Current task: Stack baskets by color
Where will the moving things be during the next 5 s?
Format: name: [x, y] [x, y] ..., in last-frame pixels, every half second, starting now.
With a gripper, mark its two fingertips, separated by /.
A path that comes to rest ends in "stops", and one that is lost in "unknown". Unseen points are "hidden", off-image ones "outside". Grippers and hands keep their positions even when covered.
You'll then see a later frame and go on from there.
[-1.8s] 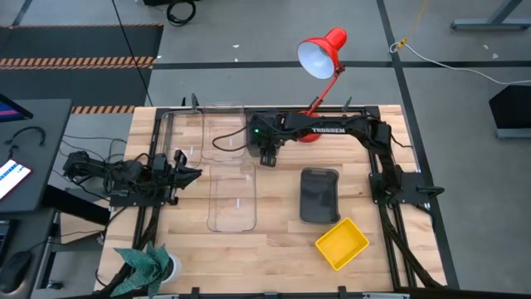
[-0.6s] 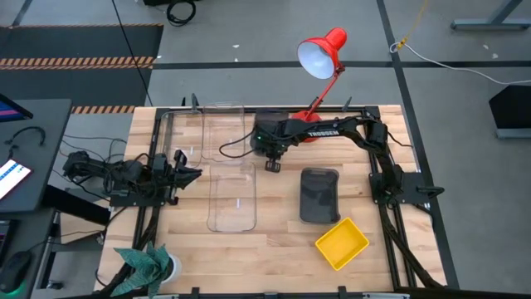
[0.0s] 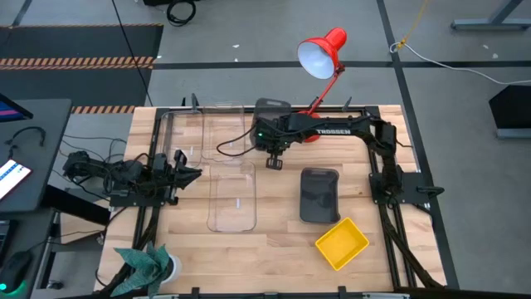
dark gray basket: [270, 125] [271, 125] [289, 136] [309, 163] [318, 183] [319, 185] [321, 188] [320, 189] [319, 191] [317, 192] [314, 194]
robot's right gripper: [270, 150]/[270, 150] [271, 151]/[271, 151] [288, 162]/[288, 162] [312, 193]/[312, 193] [323, 213]/[323, 213] [324, 216]/[324, 216] [325, 218]/[325, 218] [324, 220]/[324, 220] [322, 221]/[322, 221] [318, 222]/[318, 222] [313, 224]/[313, 224]

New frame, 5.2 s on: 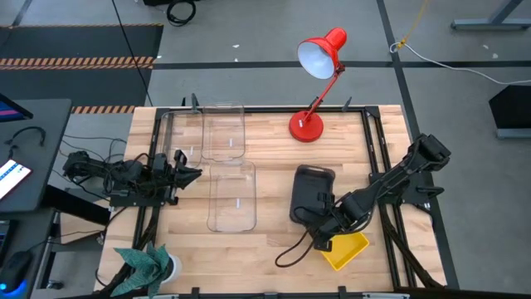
dark gray basket: [312, 195] [311, 194] [312, 190] [309, 181] stops
dark gray basket: [312, 196] [311, 194] [312, 191] [309, 183] stops
robot's left gripper: [201, 172]/[201, 174] [201, 172]/[201, 173] [201, 172]/[201, 173] [201, 172]/[201, 174] [201, 172]/[201, 174] [201, 172]/[201, 174] [201, 172]/[201, 173] [201, 172]/[201, 173] [201, 173]/[200, 174] [208, 177]/[207, 178] [225, 186]/[225, 188]
robot's right gripper: [312, 224]/[312, 224] [309, 223]/[310, 216] [308, 218]/[312, 208] [308, 211]/[311, 200] [308, 197]/[312, 186] [301, 179]/[303, 173] [283, 178]/[285, 172] [258, 176]/[259, 169] [259, 173]/[259, 166] [276, 165]/[277, 158] [301, 165]/[301, 158]

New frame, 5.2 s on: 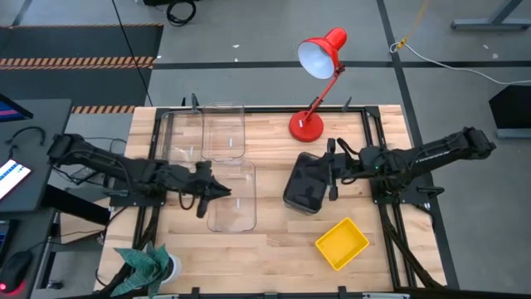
robot's left gripper: [231, 192]/[231, 193] [234, 210]/[234, 220] [237, 222]/[237, 235] [224, 206]/[225, 217] [197, 184]/[198, 190] [187, 168]/[190, 176] [181, 164]/[183, 174] [179, 166]/[181, 176] [184, 169]/[184, 175] [184, 173]/[184, 174] [181, 170]/[181, 170]
robot's right gripper: [303, 173]/[303, 165] [303, 184]/[302, 177] [304, 174]/[304, 167] [305, 179]/[304, 171] [305, 181]/[305, 174] stops

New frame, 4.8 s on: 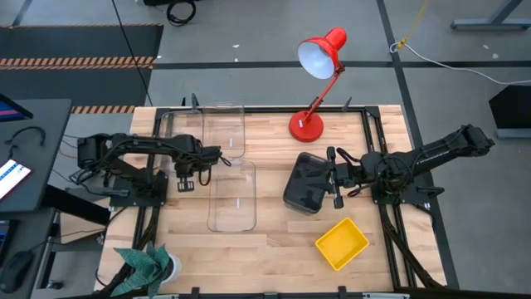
clear plastic basket: [181, 140] [176, 133] [179, 118] [183, 109] [197, 107] [207, 110] [209, 116] [214, 123] [218, 128] [219, 133] [220, 135]
robot's left gripper: [183, 173]/[183, 174] [179, 165]/[179, 165] [187, 152]/[187, 152] [193, 148]/[193, 148] [212, 140]/[212, 140] [220, 146]/[220, 146] [225, 151]/[225, 151] [224, 155]/[224, 155] [223, 160]/[223, 160] [223, 157]/[223, 163] [220, 152]/[221, 163]

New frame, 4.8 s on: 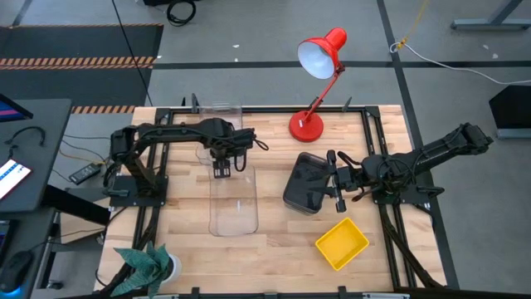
clear plastic basket: [233, 200] [233, 200] [233, 200] [233, 200] [233, 200] [233, 200] [233, 200] [233, 198] [233, 196] [229, 192] [227, 173]
robot's left gripper: [221, 154]/[222, 164] [219, 149]/[221, 159] [232, 180]/[233, 190] [234, 216]/[236, 227] [239, 228]/[241, 239] [236, 233]/[237, 244] [241, 235]/[241, 243] [238, 238]/[238, 238] [238, 238]/[238, 238] [235, 232]/[235, 232] [235, 218]/[235, 218]

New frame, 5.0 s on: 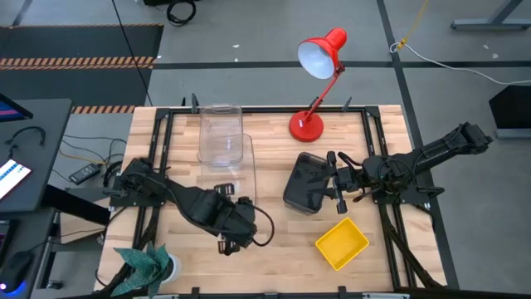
clear plastic basket: [227, 173] [234, 159] [228, 145] [220, 129] [219, 122] [219, 124] [224, 135] [226, 139] stops
robot's left gripper: [235, 218]/[235, 218] [239, 203]/[239, 203] [239, 184]/[239, 184] [226, 167]/[226, 168] [224, 155]/[224, 155] [223, 159]/[223, 159] [233, 166]/[233, 166] [232, 164]/[234, 170] [239, 156]/[240, 165] [250, 166]/[250, 173] [236, 165]/[236, 171]
robot's right gripper: [308, 191]/[306, 183] [309, 193]/[307, 186] [310, 196]/[308, 188] [310, 195]/[308, 188] [310, 195]/[308, 188] [310, 195]/[308, 188] [310, 195]/[308, 188] [310, 195]/[308, 188] [310, 196]/[308, 188] [310, 196]/[308, 188] [320, 192]/[318, 184]

